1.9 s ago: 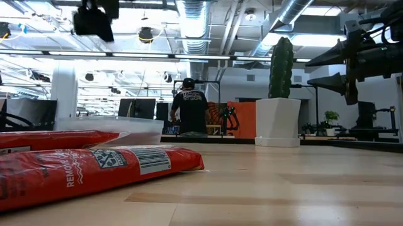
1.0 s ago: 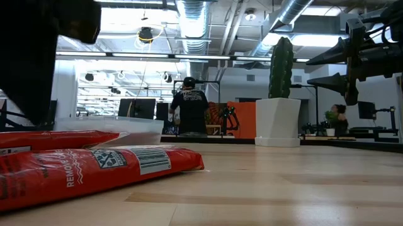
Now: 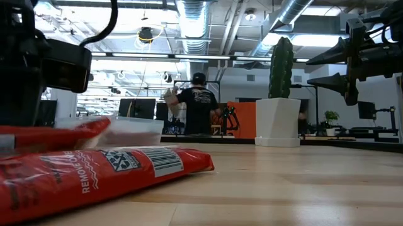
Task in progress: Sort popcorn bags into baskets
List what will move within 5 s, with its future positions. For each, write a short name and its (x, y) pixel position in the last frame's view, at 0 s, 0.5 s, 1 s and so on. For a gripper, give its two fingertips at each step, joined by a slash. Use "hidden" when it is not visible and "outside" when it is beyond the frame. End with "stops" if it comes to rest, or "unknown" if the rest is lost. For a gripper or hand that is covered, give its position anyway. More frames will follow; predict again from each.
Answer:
red popcorn bag: (45, 138) (58, 132) (106, 74) (116, 82) (124, 95) (122, 115) (122, 127) stops
robot's left gripper: outside (68, 126)/(68, 126) (129, 74)/(129, 73) (132, 75)/(132, 75) (128, 86)/(128, 86) (127, 109)/(128, 109) (126, 99)/(133, 92) (95, 61)/(96, 42) (13, 114)/outside outside outside

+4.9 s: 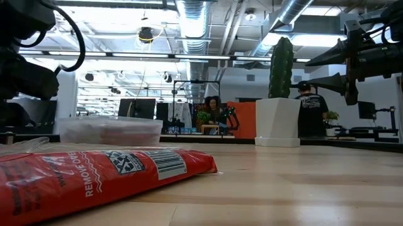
red popcorn bag: (3, 147) (28, 126) (63, 111) (97, 96) (117, 93) (113, 104) (105, 110) (101, 117) (103, 121) (105, 124) (105, 124)
robot's left gripper: outside (28, 124)/(28, 124) (134, 66)/(134, 66) (135, 68)/(135, 68) (118, 95)/(118, 95) (115, 101)/(115, 101) (110, 108)/(110, 108) (109, 114)/(111, 113) (102, 113)/(109, 111) (129, 82)/(136, 74) (134, 80)/(142, 66)

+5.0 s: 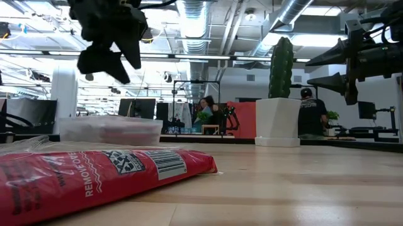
red popcorn bag: (93, 179) (93, 179) (137, 188) (143, 170) (128, 133) (137, 124) (145, 144) (146, 144) (152, 141) (167, 139) (183, 143)
robot's left gripper: (134, 80)/(142, 66) (118, 127)/(131, 108) (80, 212)/(94, 204) (116, 200)/(116, 200) (155, 92)/(155, 92) (147, 75)/(147, 75) (153, 78)/(155, 77) (154, 134)/(164, 133) (148, 154)/(154, 155) (161, 145)/(161, 144) (171, 86)/(171, 86)

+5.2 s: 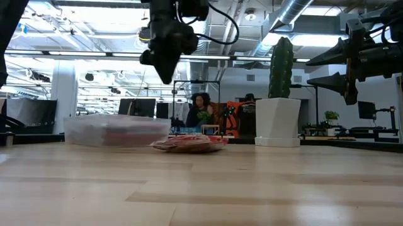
red popcorn bag: (190, 144) (190, 144) (190, 144) (189, 144) (186, 144) (191, 146) (193, 147) (177, 146) (186, 146) (185, 135) (178, 117)
robot's left gripper: (168, 83)/(168, 83) (178, 116)/(188, 113) (167, 142)/(188, 137) (168, 142)/(183, 138) (186, 126)/(201, 122) (194, 152)/(209, 149) (182, 144)/(199, 139) (168, 134)/(183, 134) (160, 138)/(177, 141) (156, 162)/(164, 164) (165, 126)/(165, 126)

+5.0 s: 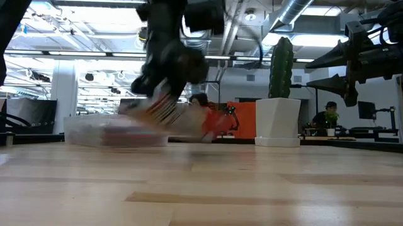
red popcorn bag: (178, 117) (146, 75) (132, 102) (132, 118) (132, 119) stops
robot's left gripper: (165, 126)/(165, 126) (138, 76)/(138, 76) (125, 98)/(126, 98) (123, 110)/(126, 110) (133, 93)/(140, 96) (122, 114)/(124, 115) (111, 117)/(111, 117) (134, 95)/(134, 95) (140, 121)/(140, 121) (141, 94)/(141, 94) (120, 104)/(120, 104)

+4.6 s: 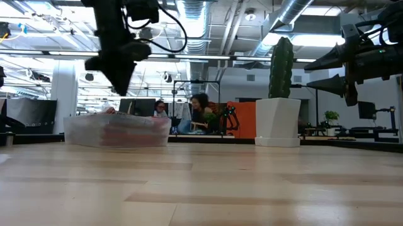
robot's left gripper: (128, 95)/(128, 95) (119, 110)/(119, 110) (123, 108)/(123, 108) (170, 18)/(170, 18) outside (95, 24)/(95, 24) (106, 62)/(106, 62) stops
robot's right gripper: (305, 69)/(307, 85) (305, 69)/(307, 85) (305, 69)/(307, 84) (305, 65)/(306, 81) (315, 26)/(308, 45) (318, 32)/(309, 47) (314, 53)/(307, 64) (312, 55)/(307, 65) (312, 58)/(307, 69) stops

